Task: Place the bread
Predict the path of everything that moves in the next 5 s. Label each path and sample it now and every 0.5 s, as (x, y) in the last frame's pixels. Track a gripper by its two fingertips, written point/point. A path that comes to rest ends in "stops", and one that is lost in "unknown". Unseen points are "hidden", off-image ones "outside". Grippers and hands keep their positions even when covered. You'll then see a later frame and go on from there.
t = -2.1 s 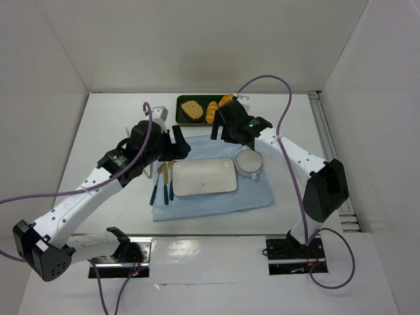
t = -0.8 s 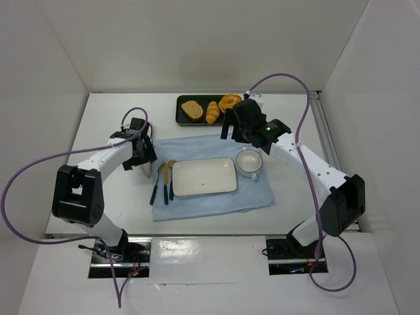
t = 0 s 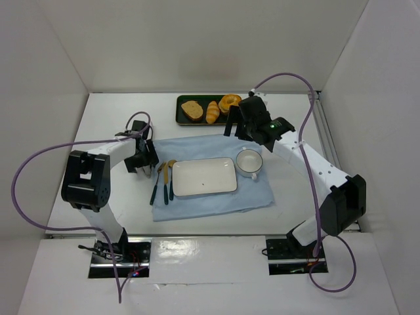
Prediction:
metal tongs: (144, 150) (145, 149) (142, 152) (149, 125) (188, 114) (214, 108) (215, 104) (214, 106) (213, 109) (211, 113) (209, 114)
robot's left gripper: (136, 172)/(153, 166) (139, 161)/(154, 156) (139, 162)/(147, 159) (144, 133)/(151, 130) (196, 123)/(203, 123) (211, 107)/(219, 106) (210, 110)/(218, 110) (206, 109)/(214, 108) (206, 117)/(213, 116) (203, 123)/(211, 122) (202, 121)/(210, 121)
robot's right gripper: (227, 130)/(250, 135) (232, 125)/(255, 131) (232, 123)/(255, 129) (230, 127)/(253, 133) (243, 119)/(267, 125) (257, 116)/(280, 122) (256, 117)/(279, 123) (254, 116)/(276, 123) (254, 115)/(275, 122) stops

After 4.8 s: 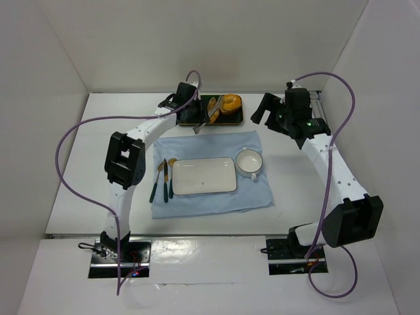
metal tongs: (209, 114) (208, 113) (207, 111) (205, 107) (199, 126) (190, 154) (178, 178) (173, 188) (172, 186) (169, 188) (161, 171)
orange bagel: (230, 102) (230, 102) (230, 101) (229, 96) (227, 113) (220, 141) (206, 167) (201, 177) (199, 176) (195, 181) (194, 182)
robot's left gripper: (201, 121)/(209, 121) (204, 117)/(212, 117) (207, 119)/(210, 119) (201, 114)/(204, 113) (190, 122)/(194, 122) (179, 163)/(183, 164) (169, 194)/(173, 195) (168, 195)/(172, 196) (163, 192)/(171, 193) (159, 196)/(169, 197) (154, 184)/(164, 185)
robot's right gripper: (252, 117)/(273, 125) (256, 116)/(276, 125) (257, 117)/(277, 126) (256, 121)/(275, 130) (255, 116)/(274, 125) (254, 99)/(274, 107) (254, 98)/(274, 107) (254, 99)/(274, 108) (252, 101)/(271, 110) stops

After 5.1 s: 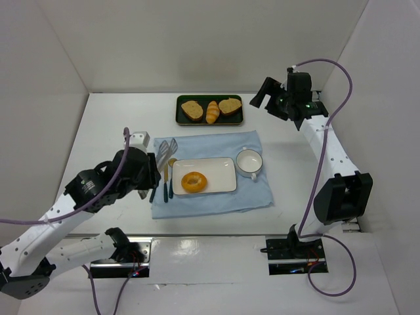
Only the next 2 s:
metal tongs: (159, 165) (141, 149) (134, 153) stops
robot's left gripper: (150, 175)/(160, 175) (138, 160)/(147, 158) (132, 163)/(140, 160) (132, 167)/(140, 164) (129, 164)/(147, 157)

